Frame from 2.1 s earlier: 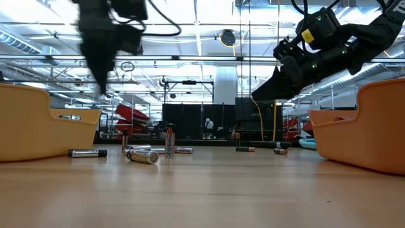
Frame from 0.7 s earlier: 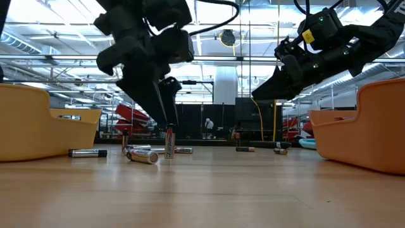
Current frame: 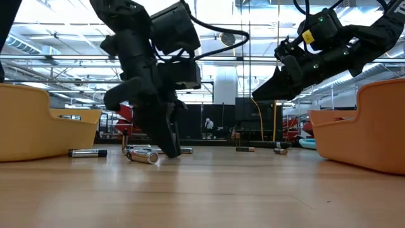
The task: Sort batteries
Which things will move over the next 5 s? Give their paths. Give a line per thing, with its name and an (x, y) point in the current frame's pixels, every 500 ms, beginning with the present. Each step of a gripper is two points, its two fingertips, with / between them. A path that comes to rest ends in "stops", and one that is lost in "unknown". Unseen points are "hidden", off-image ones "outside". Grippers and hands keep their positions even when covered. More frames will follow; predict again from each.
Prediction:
silver Energizer battery with red label: (171, 143) (101, 72) hidden hidden hidden hidden hidden hidden hidden hidden hidden
silver Energizer battery with red label: (142, 156) (142, 156) (142, 156) (145, 156) (147, 156) (133, 133) (103, 86) hidden hidden hidden hidden
robot's left gripper: (176, 155)/(175, 156) (104, 86)/(103, 84) (109, 80)/(106, 70) (158, 130)/(141, 129) (151, 167)/(139, 170) (147, 150)/(144, 151) (81, 98)/(80, 97) (98, 98)/(95, 93) (137, 119)/(135, 119) (125, 141)/(121, 143) (128, 141)/(126, 142)

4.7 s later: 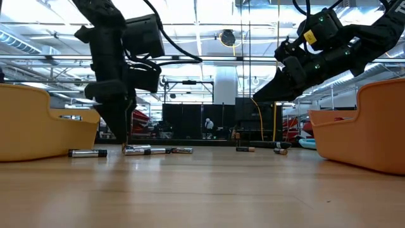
silver battery: (138, 148) (138, 148) (138, 148) (138, 148) (138, 148) (131, 145) (98, 129) (65, 113) hidden hidden hidden
robot's left gripper: (128, 140)/(125, 142) (128, 141)/(127, 141) (89, 84)/(89, 83) (100, 89)/(100, 81) (141, 135)/(144, 137) (139, 157)/(138, 159) (136, 141)/(136, 142) (53, 103)/(52, 102) (122, 96)/(119, 98) (176, 96)/(177, 97) (175, 92)/(177, 91)
robot's right gripper: (253, 97)/(255, 100) (253, 97)/(255, 100) (254, 98)/(255, 101) (254, 98)/(255, 101) (254, 98)/(255, 101) (254, 98)/(255, 101) (254, 99)/(255, 102) (254, 99)/(256, 102) (252, 100)/(254, 102) (233, 118)/(236, 118) (233, 145)/(237, 144)

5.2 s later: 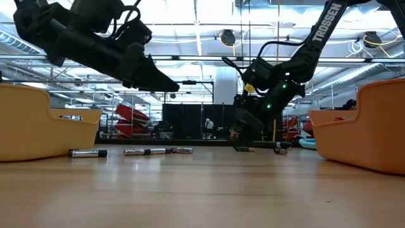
black and copper battery: (238, 141) (241, 106) (311, 95) hidden hidden hidden hidden hidden hidden hidden hidden
robot's left gripper: (176, 88)/(179, 87) (174, 92)/(178, 90) (176, 89)/(180, 88) (180, 90)/(183, 88) (183, 87)/(186, 84) (180, 93)/(183, 91) (178, 98)/(181, 96) (176, 96)/(180, 97) (188, 94)/(188, 91) (201, 70)/(203, 67) (208, 60)/(211, 54)
robot's right gripper: (235, 149)/(237, 149) (237, 111)/(237, 111) (307, 99)/(306, 100) (341, 107)/(339, 113) (269, 100)/(271, 103) (242, 135)/(244, 135) (247, 156)/(247, 155) (231, 136)/(231, 136) (286, 75)/(286, 75) (358, 106)/(355, 110) (289, 85)/(292, 88)

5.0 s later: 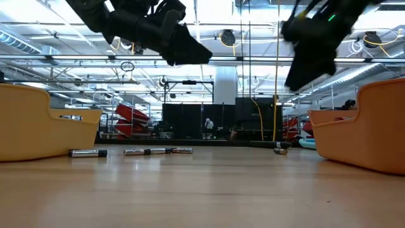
black and copper battery: (280, 151) (280, 151) (280, 151) (282, 151) (283, 151) (269, 146) hidden hidden hidden hidden hidden
robot's left gripper: (208, 60)/(211, 54) (216, 57)/(219, 52) (214, 61)/(215, 56) (213, 62)/(215, 57) (214, 60)/(215, 56) (210, 69)/(212, 65) (201, 78)/(200, 71) (200, 72)/(199, 63) (194, 78)/(192, 73) (186, 131)/(183, 130) (186, 144)/(181, 145)
robot's right gripper: (289, 85)/(292, 88) (274, 132)/(281, 134) (277, 142)/(284, 142) (278, 156)/(285, 156) (281, 161)/(281, 161) (256, 113)/(257, 113) (358, 79)/(358, 80) outside (375, 71)/(372, 81) (268, 70)/(270, 73) (260, 68)/(262, 71)

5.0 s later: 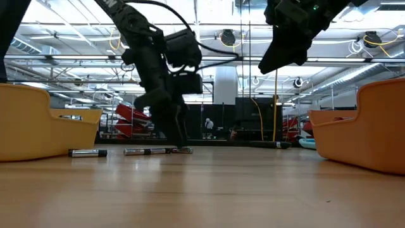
silver Energizer battery with red label: (182, 151) (182, 151) (126, 102) hidden hidden hidden hidden hidden hidden hidden hidden
silver and black battery: (158, 151) (158, 151) (155, 151) (154, 151) (154, 151) (154, 151) (154, 151) (153, 143) (63, 101) hidden hidden
robot's left gripper: (186, 144)/(181, 145) (180, 159)/(180, 159) (148, 95)/(147, 95) (63, 132)/(60, 131) (110, 99)/(106, 92) (159, 128)/(160, 127) (157, 152)/(157, 156) (157, 149)/(157, 150) (52, 95)/(51, 94) (95, 87)/(90, 79) (151, 119)/(154, 118)
robot's right gripper: (260, 68)/(262, 71) (256, 77)/(258, 79) (258, 76)/(258, 77) (263, 90)/(263, 90) (262, 83)/(262, 84) (261, 81)/(261, 82) (261, 81)/(261, 83) (262, 81)/(261, 83) (275, 94)/(274, 95) stops

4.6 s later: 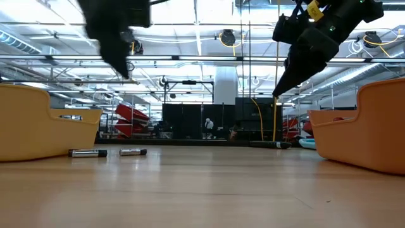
silver and black battery: (133, 152) (132, 152) (131, 152) (101, 153) (72, 153) (72, 153) (71, 153) (71, 153) (72, 153) (77, 153) (80, 153)
silver and black battery: (88, 153) (88, 153) (88, 153) (88, 153) (89, 153) (89, 153) (91, 142) (96, 123) (100, 108) hidden hidden
robot's left gripper: (125, 80)/(123, 69) (148, 130)/(150, 130) (137, 150)/(138, 154) (129, 152)/(129, 152) (58, 105)/(57, 105) (115, 104)/(110, 93) (113, 147)/(102, 150) (89, 168)/(88, 168) (81, 103)/(81, 103) (35, 117)/(18, 117) (108, 104)/(98, 101)

